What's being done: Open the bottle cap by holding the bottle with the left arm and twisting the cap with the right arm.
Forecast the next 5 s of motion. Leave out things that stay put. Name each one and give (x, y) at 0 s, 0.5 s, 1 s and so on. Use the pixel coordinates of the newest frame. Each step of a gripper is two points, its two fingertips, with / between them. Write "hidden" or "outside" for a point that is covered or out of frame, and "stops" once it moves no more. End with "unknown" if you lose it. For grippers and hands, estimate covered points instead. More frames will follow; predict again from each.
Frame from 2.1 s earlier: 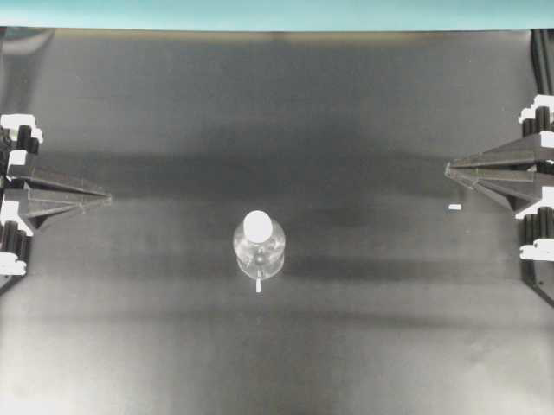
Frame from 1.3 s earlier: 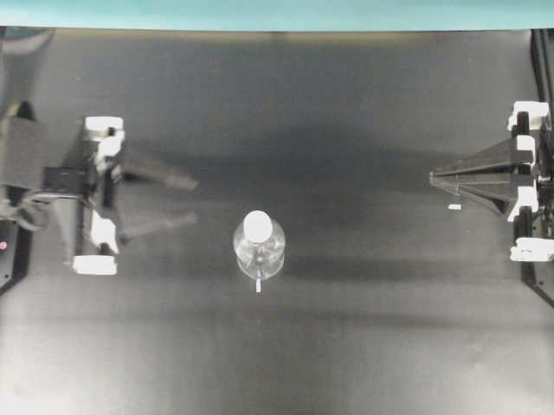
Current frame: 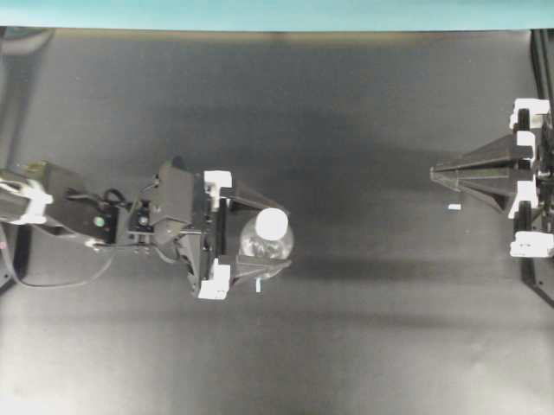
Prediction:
clear plastic bottle: (267, 243) (262, 245) (257, 246) stops
white bottle cap: (272, 224) (262, 227) (255, 228) (255, 225) (255, 227) stops
robot's left gripper: (295, 213)/(293, 268) (287, 224)/(286, 277) (278, 231)/(278, 282) (278, 236)/(277, 280) (277, 237)/(277, 282) stops
robot's right gripper: (441, 178)/(441, 170) (441, 178)/(441, 171) (441, 177)/(441, 170) (402, 226)/(402, 219) (342, 252)/(357, 211) (265, 237)/(307, 193) (234, 253)/(279, 213) (237, 248)/(273, 217) (245, 243)/(267, 220) (256, 244)/(261, 214) (269, 244)/(255, 215)

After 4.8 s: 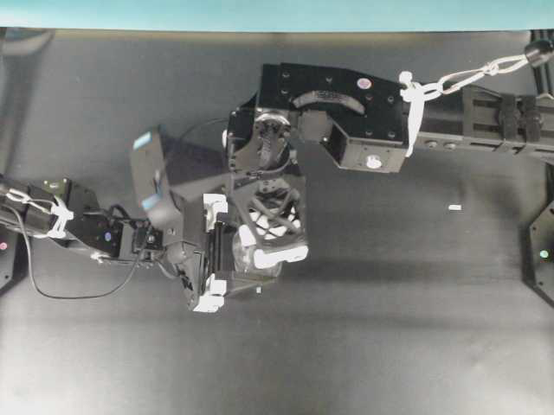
robot's right gripper: (265, 244)/(258, 214) (266, 242)/(248, 215) (264, 237)/(247, 209) (266, 250)/(241, 196) (258, 254)/(281, 194) (226, 240)/(272, 194) (236, 253)/(279, 211) (247, 240)/(270, 218) (257, 238)/(270, 210) (260, 238)/(257, 207) (255, 247)/(240, 219)

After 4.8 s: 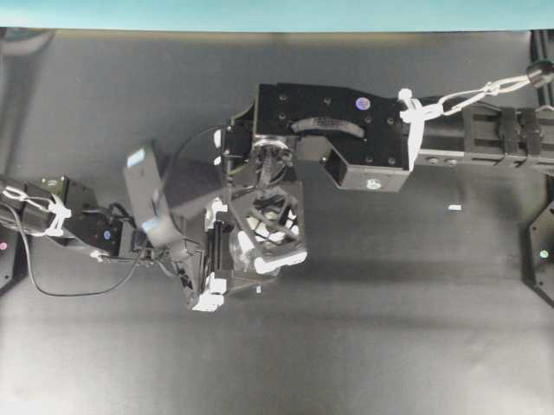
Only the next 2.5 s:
robot's right gripper: (261, 238)/(251, 208) (261, 248)/(245, 220) (268, 247)/(251, 220) (272, 261)/(247, 201) (274, 242)/(261, 173) (296, 229)/(295, 158)

